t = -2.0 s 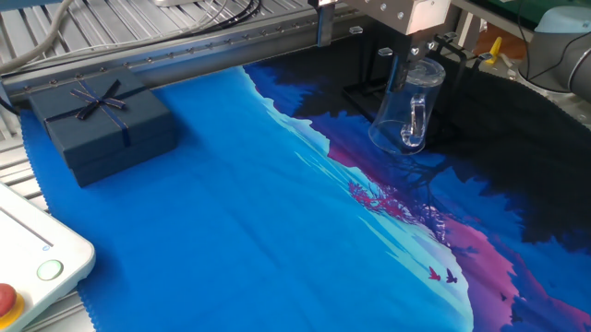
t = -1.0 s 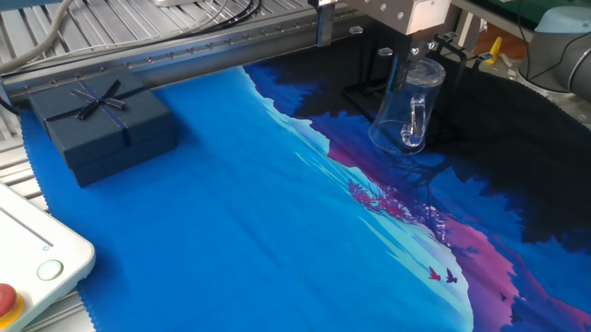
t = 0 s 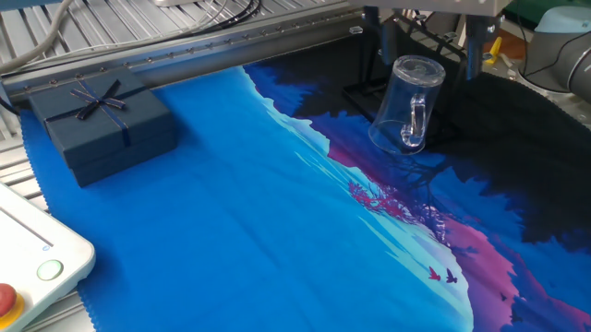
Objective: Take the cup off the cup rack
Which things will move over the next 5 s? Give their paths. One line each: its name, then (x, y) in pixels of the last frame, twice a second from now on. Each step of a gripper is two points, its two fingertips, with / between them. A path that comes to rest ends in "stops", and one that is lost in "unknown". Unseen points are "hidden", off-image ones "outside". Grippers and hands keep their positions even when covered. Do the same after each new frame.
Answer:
robot gripper: (389, 63)/(473, 78) (408, 68)/(465, 75) (407, 68)/(446, 73) (406, 68)/(426, 71) (408, 68)/(418, 70) (416, 67)/(426, 68) (423, 61)/(440, 63) (403, 50)/(450, 55) (391, 53)/(452, 61) (385, 61)/(452, 73) (380, 68)/(452, 83)

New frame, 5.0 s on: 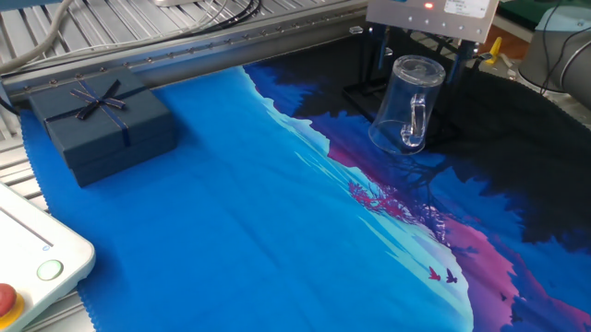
clear cup with handle: (407, 105) (405, 104) (402, 104) (400, 103) (402, 101) (403, 95) (403, 85) (403, 75) (403, 65) (402, 57) (401, 50)
robot gripper: (380, 68)/(452, 83) (380, 72)/(445, 85) (381, 75)/(438, 88) (382, 77)/(433, 89) (384, 75)/(434, 87) (385, 70)/(435, 82) (385, 58)/(437, 69) (384, 46)/(438, 56) (381, 34)/(438, 44) (379, 25)/(437, 34) (376, 15)/(435, 24)

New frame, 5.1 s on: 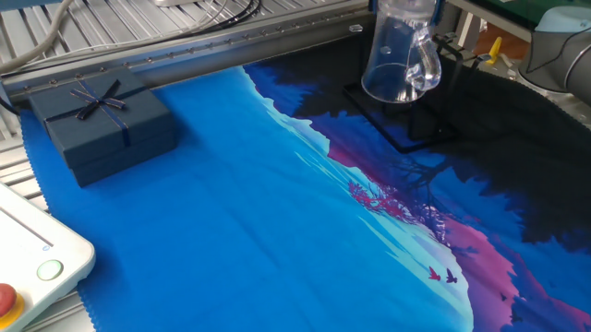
clear cup with handle: (401, 49) (404, 41) (406, 33) (396, 57) (385, 78) (395, 95) (407, 116) (419, 135) (434, 145) (450, 153) (455, 155)
robot gripper: (376, 13)/(435, 22) (379, 5)/(439, 12) (380, 0)/(442, 3) (368, 17)/(431, 26) (356, 41)/(422, 53) (368, 60)/(433, 74) (381, 83)/(447, 100) (395, 103)/(460, 124) (411, 113)/(476, 136) (429, 120)/(492, 146) (435, 123)/(498, 148)

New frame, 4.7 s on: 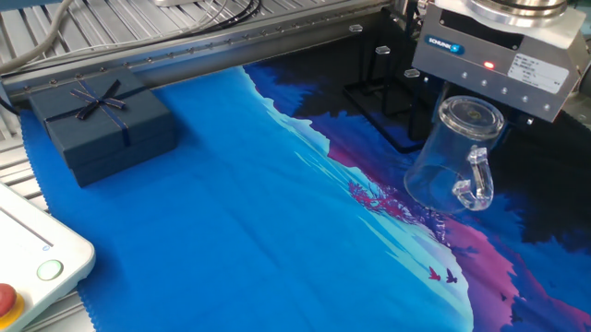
clear cup with handle: (454, 155) (456, 155) (461, 154) (463, 153) (466, 157) (468, 161) (468, 172) (474, 190) (474, 189) (471, 185) (466, 189)
robot gripper: (434, 123)/(497, 148) (436, 124)/(499, 148) (440, 124)/(504, 148) (442, 123)/(506, 146) (444, 127)/(509, 149) (446, 131)/(513, 152) (441, 143)/(514, 164) (447, 160)/(522, 180) (449, 160)/(522, 182) (446, 154)/(518, 179) (441, 156)/(513, 183)

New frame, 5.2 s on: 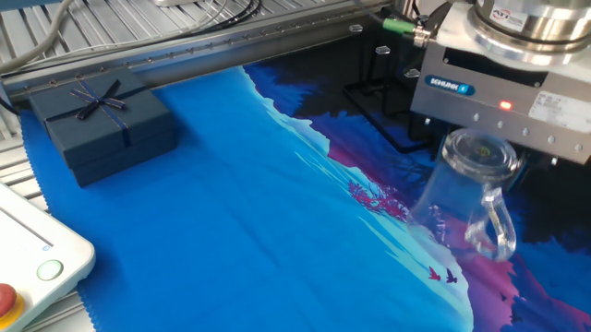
clear cup with handle: (464, 196) (467, 228) (475, 252) (478, 257) (478, 262) (466, 260) (451, 256) (446, 259) stops
robot gripper: (437, 161)/(510, 188) (436, 194)/(516, 222) (445, 218)/(526, 246) (448, 222)/(529, 251) (447, 227)/(528, 254) (434, 225)/(514, 250) (418, 220)/(502, 246) (409, 220)/(507, 249) (423, 204)/(532, 234) (421, 160)/(531, 190) (382, 104)/(461, 126)

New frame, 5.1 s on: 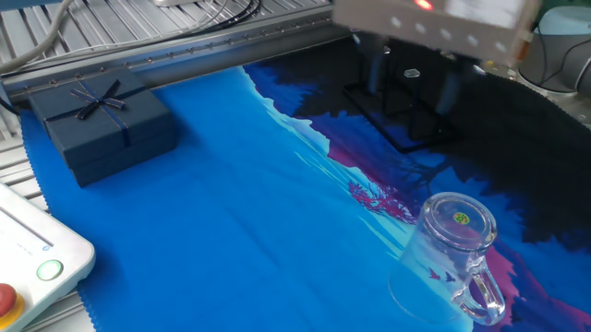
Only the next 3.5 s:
robot gripper: (372, 92)/(444, 113) (368, 74)/(413, 89) (370, 74)/(393, 80) (362, 76)/(378, 81) (353, 78)/(363, 82) (354, 83)/(361, 87) (363, 95)/(370, 99) (367, 100)/(374, 103)

